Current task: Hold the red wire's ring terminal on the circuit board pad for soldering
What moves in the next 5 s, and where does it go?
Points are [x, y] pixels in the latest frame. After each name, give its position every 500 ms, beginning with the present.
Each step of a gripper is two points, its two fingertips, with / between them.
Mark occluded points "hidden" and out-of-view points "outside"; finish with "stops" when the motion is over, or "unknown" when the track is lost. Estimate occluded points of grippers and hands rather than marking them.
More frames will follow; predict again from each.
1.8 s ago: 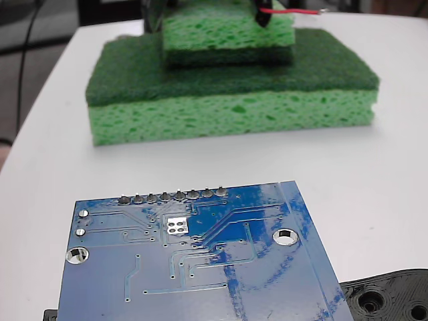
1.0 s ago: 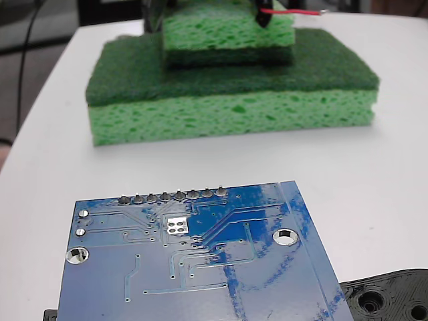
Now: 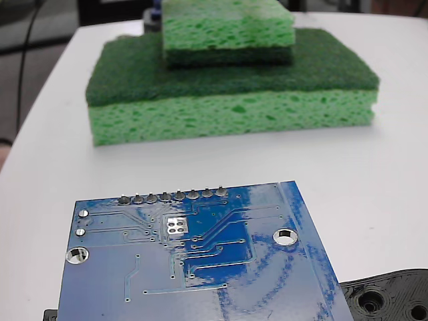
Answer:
red wire with ring terminal: hidden hidden hidden [150, 42] [150, 118] [150, 148] [150, 159] [149, 170] [148, 179] stops
black robot gripper: outside outside outside [124, 28]/[0, 15] [121, 86]/[0, 84] [121, 109]/[0, 107] [122, 119]/[0, 117] [122, 129]/[0, 126] [122, 137]/[0, 134] stops

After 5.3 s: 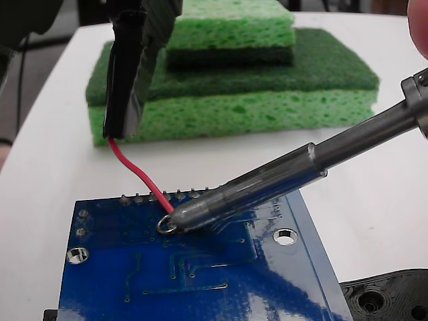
red wire with ring terminal: [145, 179] [144, 177] [148, 176] [148, 176] hidden hidden hidden [269, 5] [276, 14] [300, 12] [300, 12]
soldering iron: [313, 160] [312, 158] [320, 139] hidden hidden hidden hidden hidden hidden hidden hidden
black robot gripper: [120, 137]/[0, 134] [121, 136]/[0, 133] [124, 134]/[0, 130] [124, 134]/[0, 130] outside outside outside [242, 21]/[130, 22] [248, 28]/[137, 29] [268, 27]/[156, 30] [268, 27]/[156, 30]

